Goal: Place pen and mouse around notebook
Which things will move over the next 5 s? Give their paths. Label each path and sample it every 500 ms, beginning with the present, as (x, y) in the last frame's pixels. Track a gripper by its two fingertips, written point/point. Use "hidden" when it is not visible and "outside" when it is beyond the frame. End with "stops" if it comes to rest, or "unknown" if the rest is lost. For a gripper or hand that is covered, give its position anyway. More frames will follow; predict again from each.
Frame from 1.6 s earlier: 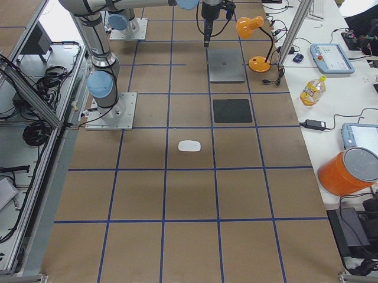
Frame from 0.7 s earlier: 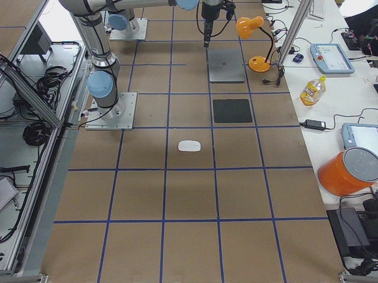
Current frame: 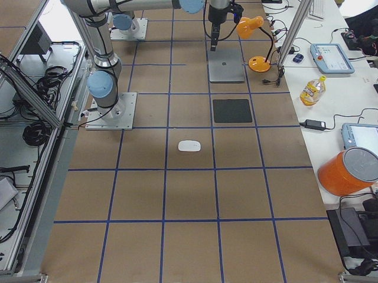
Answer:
white computer mouse: (190, 146) (190, 146) (190, 146) (190, 146) (190, 146) (191, 145) (193, 144) (195, 143) (209, 130) (223, 117) (234, 107)
pink pen: hidden hidden (188, 5) (188, 5) (188, 5) (188, 3) (188, 2) (188, 1) (188, 14) (188, 28) (189, 42)
robot's left gripper: outside outside outside/(193, 1) outside/(189, 6) (188, 4)/(189, 8) (189, 5)/(189, 7) (189, 5)/(189, 6) (190, 3)/(190, 4) (192, 4)/(192, 5) (191, 20)/(192, 21) (190, 42)/(192, 43)
robot's right gripper: (214, 38)/(213, 50) (221, 67)/(221, 81) (211, 108)/(210, 123) (196, 132)/(196, 147) (190, 138)/(190, 153) (190, 140)/(189, 154) (190, 142)/(189, 153) (194, 140)/(194, 149) (219, 113)/(221, 122) (229, 104)/(230, 112) (234, 104)/(235, 113)

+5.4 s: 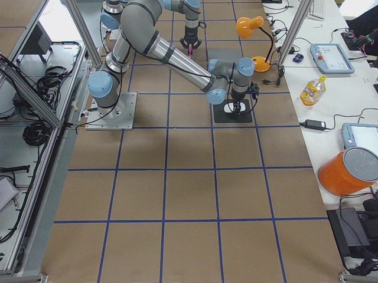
pink pen: (190, 51) hidden hidden hidden hidden (192, 62) stops
robot's left gripper: (189, 54)/(192, 54) (191, 59)/(194, 60) (190, 61)/(195, 62) (190, 56)/(200, 58) (193, 35)/(206, 38) (193, 7)/(203, 12) outside/(199, 2) outside outside stops
robot's right gripper: (234, 104)/(235, 113) (232, 105)/(232, 114) (233, 97)/(234, 110) (221, 71)/(221, 84) (203, 43)/(201, 56) (199, 35)/(198, 46) (201, 34)/(200, 45) (204, 31)/(203, 43) (206, 30)/(205, 41) stops

